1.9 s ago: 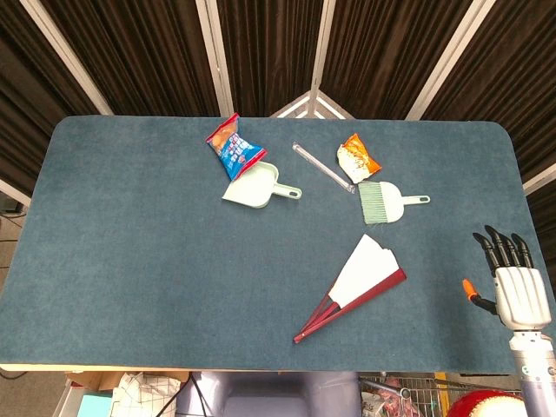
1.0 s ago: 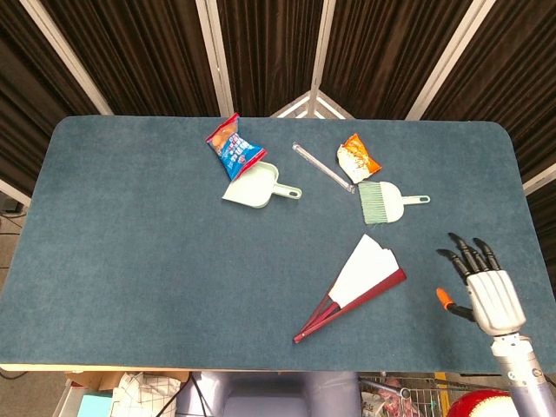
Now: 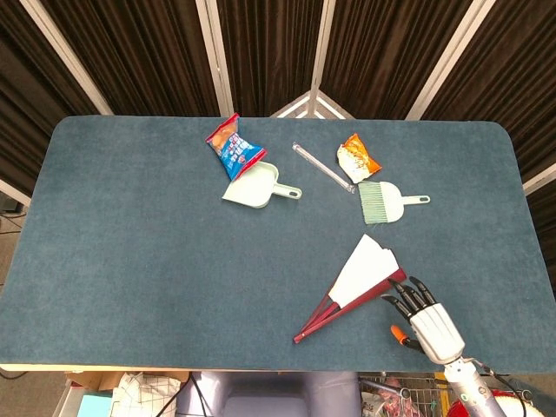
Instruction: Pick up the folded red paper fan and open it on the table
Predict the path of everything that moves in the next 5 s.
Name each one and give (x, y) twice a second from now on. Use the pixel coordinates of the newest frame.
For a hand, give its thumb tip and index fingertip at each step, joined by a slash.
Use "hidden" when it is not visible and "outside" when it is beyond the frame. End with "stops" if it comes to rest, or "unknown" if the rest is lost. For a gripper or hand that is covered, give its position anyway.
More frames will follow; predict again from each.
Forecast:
right robot hand: (393, 327)/(381, 296) (382, 331)/(369, 298) (369, 327)/(358, 301) (358, 324)/(347, 302) (348, 318)/(339, 300) (348, 314)/(342, 301) (350, 309)/(345, 296) (356, 313)/(343, 292) (357, 316)/(342, 294) (351, 314)/(343, 299) (347, 314)/(344, 304)

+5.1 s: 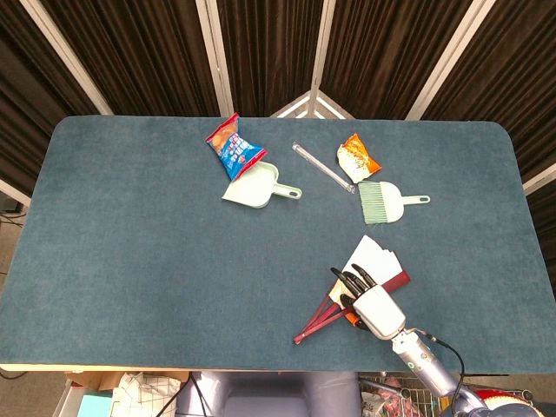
red and white paper fan: (360, 283) (363, 279) (360, 269) (335, 235) (284, 217) (234, 231) (199, 249) (200, 251) (202, 255) (207, 253) (211, 249)
left robot hand: outside outside (6, 302)/(0, 247) (27, 296)/(8, 238) (72, 281)/(54, 222) (116, 268)/(107, 212) (152, 273)/(150, 223) (178, 276)/(181, 233) (189, 272)/(191, 241) (196, 273)/(201, 243) (189, 264)/(185, 255)
right robot hand: (346, 314)/(344, 305) (349, 308)/(347, 299) (351, 287)/(350, 279) (330, 243)/(330, 237) (285, 223)/(285, 216) (231, 242)/(225, 234) (194, 261)/(189, 254) (195, 263)/(190, 256) (196, 268)/(192, 260) (204, 266)/(200, 258) (219, 259)/(214, 251)

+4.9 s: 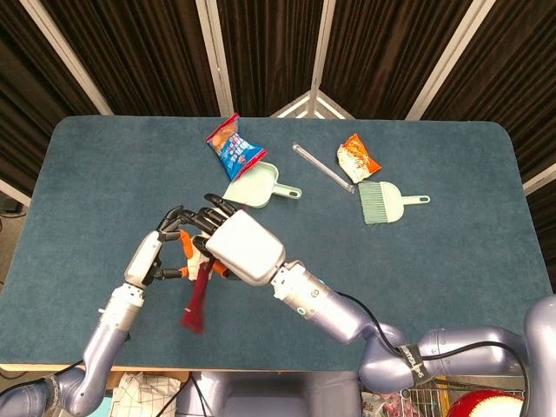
red and white paper fan: (210, 252) (215, 238) (232, 211) (250, 194) (264, 186) (275, 182) (298, 189) (314, 197) (316, 207) stops
left robot hand: (193, 266)/(189, 256) (175, 257)/(169, 251) (162, 249)/(154, 244) (164, 246)/(155, 243) (174, 246)/(165, 245) (181, 246)/(173, 246) (189, 246)/(182, 248) (192, 248)/(189, 226) (177, 255)/(175, 205) (62, 285)/(48, 231) outside
right robot hand: (214, 263)/(209, 255) (239, 242)/(235, 233) (276, 221)/(272, 211) (310, 206)/(308, 197) (330, 202)/(329, 194) (341, 204)/(339, 196) (353, 207)/(351, 199) (369, 213)/(358, 187) (385, 221)/(367, 176) (401, 236)/(396, 188) (433, 277)/(436, 226)

